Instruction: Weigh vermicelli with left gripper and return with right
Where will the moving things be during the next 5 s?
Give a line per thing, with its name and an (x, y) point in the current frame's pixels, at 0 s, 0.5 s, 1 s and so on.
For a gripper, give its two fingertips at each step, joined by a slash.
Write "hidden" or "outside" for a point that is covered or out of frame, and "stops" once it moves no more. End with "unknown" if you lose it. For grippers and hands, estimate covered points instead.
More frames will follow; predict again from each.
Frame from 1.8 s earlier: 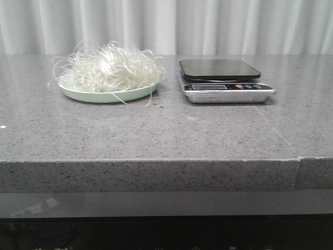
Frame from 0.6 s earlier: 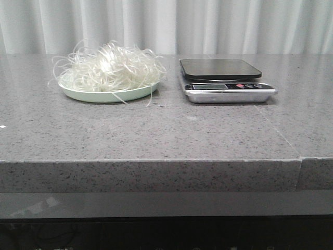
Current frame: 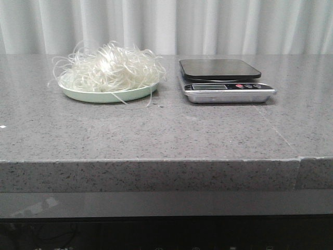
white vermicelli bundle: (111, 71) (111, 71) (111, 71) (111, 71) (111, 71) (111, 71) (111, 71) (112, 72) (112, 72) (140, 66) (175, 58)
left gripper: outside outside outside outside outside (42, 8)/(83, 12) (56, 20)/(91, 23) (79, 39)/(105, 41) (102, 58)/(119, 59) (133, 51)/(148, 52) (167, 36)/(183, 38)

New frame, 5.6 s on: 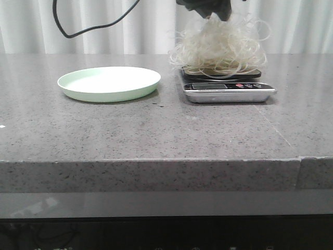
white vermicelli bundle: (219, 48) (218, 48) (218, 48) (218, 48) (218, 48) (218, 48) (218, 48) (218, 48) (218, 49) (219, 51) (216, 31)
right gripper: outside outside outside outside outside outside outside outside (198, 29)/(233, 28) (203, 41)/(222, 39) (203, 14)/(216, 13)

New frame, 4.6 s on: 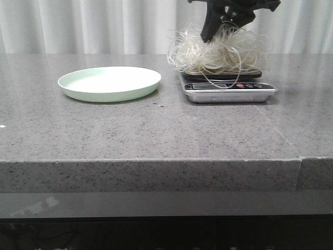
white vermicelli bundle: (219, 52) (215, 25) (143, 16) (105, 46) (107, 70) stops
right gripper: (205, 42)/(220, 40) (203, 6)/(215, 5) outside (91, 13)/(109, 13) (87, 30)/(116, 30) outside outside outside outside outside outside

